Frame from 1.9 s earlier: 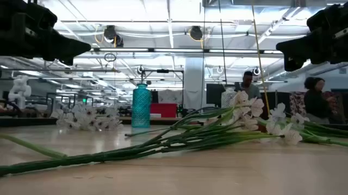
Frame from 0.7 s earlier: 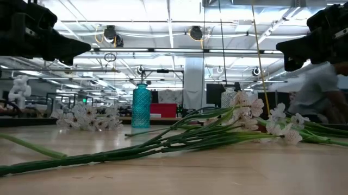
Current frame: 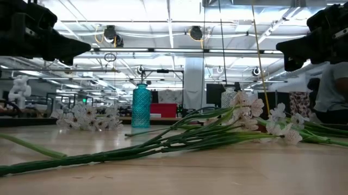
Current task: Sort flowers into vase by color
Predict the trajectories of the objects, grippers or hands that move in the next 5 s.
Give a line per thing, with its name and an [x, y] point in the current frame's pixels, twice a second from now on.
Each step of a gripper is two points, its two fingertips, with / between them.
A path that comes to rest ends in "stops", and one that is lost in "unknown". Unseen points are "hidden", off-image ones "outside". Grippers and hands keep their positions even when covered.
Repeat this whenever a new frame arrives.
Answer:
robot's left gripper: [90, 50]/[88, 49] [90, 50]/[88, 49] [90, 50]/[88, 49] [90, 50]/[88, 49] [90, 43]/[89, 42] [90, 42]/[89, 41] [90, 42]/[89, 41] [93, 44]/[93, 43] outside outside outside
robot's right gripper: [277, 47]/[277, 47] [277, 47]/[277, 47] [277, 47]/[277, 47] [277, 47]/[277, 47] [277, 27]/[277, 27] outside outside outside outside [234, 12]/[234, 12] [243, 16]/[243, 16]

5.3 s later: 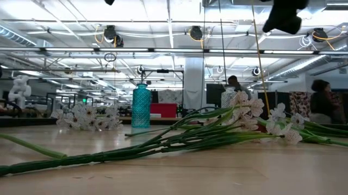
white flower sprig with green stem: [310, 123] [310, 123] [310, 123] [310, 123] [310, 123] [310, 123] [308, 123] [304, 121] [299, 118] [283, 98] [250, 52]
robot's left gripper: outside [134, 13]/[134, 12] [136, 20]/[136, 19] [135, 17]/[135, 16] [136, 15]/[136, 15] [137, 14]/[137, 14] [137, 14]/[137, 14] [137, 16]/[137, 15] [141, 24]/[141, 24] [144, 20]/[144, 19] [145, 18]/[145, 17]
robot's right gripper: [266, 32]/[266, 32] [307, 48]/[307, 48] [330, 71]/[335, 72] [333, 112]/[346, 109] outside outside outside outside outside [308, 105]/[308, 105] [271, 58]/[271, 58]

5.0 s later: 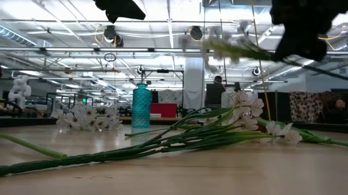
white flower sprig with green stem: [250, 52] [266, 14] [246, 15] [229, 19] [213, 23] [210, 21] [209, 22] [209, 22] [207, 23] [206, 24] [189, 19]
robot's left gripper: [145, 18]/[145, 17] [148, 4]/[148, 4] outside outside outside outside outside outside outside outside outside
robot's right gripper: [271, 58]/[271, 58] outside outside outside outside outside outside outside outside outside outside

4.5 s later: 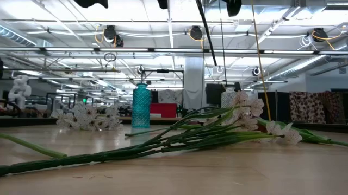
white flower sprig with green stem: [206, 24] [189, 19] [172, 14] [149, 18] [141, 23] [139, 28] [138, 32] [136, 36] [136, 42] [134, 48] [132, 53]
robot's left gripper: outside outside outside outside [141, 3]/[141, 2] [139, 13]/[139, 12] [137, 23]/[137, 23] [140, 32]/[140, 31] [140, 41]/[140, 40] [137, 47]/[140, 44] [132, 55]/[137, 48]
robot's right gripper: outside outside outside/[199, 5] [195, 13]/[198, 23] [193, 18]/[196, 28] stops

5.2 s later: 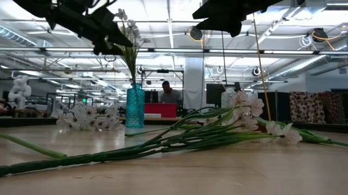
robot's left gripper: [126, 53]/[132, 46] [109, 49]/[114, 40] [99, 49]/[99, 36] [95, 40]/[85, 22] [83, 27]/[53, 8] [88, 62]/[70, 62] [89, 88]/[73, 94] [98, 92]/[73, 101] [101, 113]/[77, 118] [99, 126]/[73, 129] [89, 129]/[79, 129]
robot's right gripper: [193, 18]/[196, 28] [193, 18]/[196, 28] [195, 24]/[198, 33] [202, 34]/[206, 44] [208, 33]/[210, 44] [212, 27]/[213, 39] [219, 19]/[218, 34] [224, 23]/[221, 35] [226, 24]/[221, 35] [227, 27]/[222, 37] [227, 28]/[222, 38]

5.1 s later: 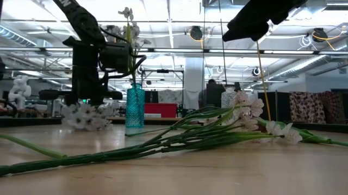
white flower sprig with green stem: [88, 117] [106, 104] [129, 64] [139, 24] [144, 13] [150, 17] [158, 19] [165, 21] [166, 21] [167, 22] [169, 25]
robot's left gripper: [88, 129]/[81, 129] [97, 124]/[96, 124] [133, 75]/[132, 75] outside outside outside outside outside outside outside outside
robot's right gripper: [228, 30]/[224, 40] [228, 31]/[224, 42] [225, 36]/[224, 44] [220, 28]/[221, 40] [189, 12]/[193, 27] outside outside outside outside outside outside

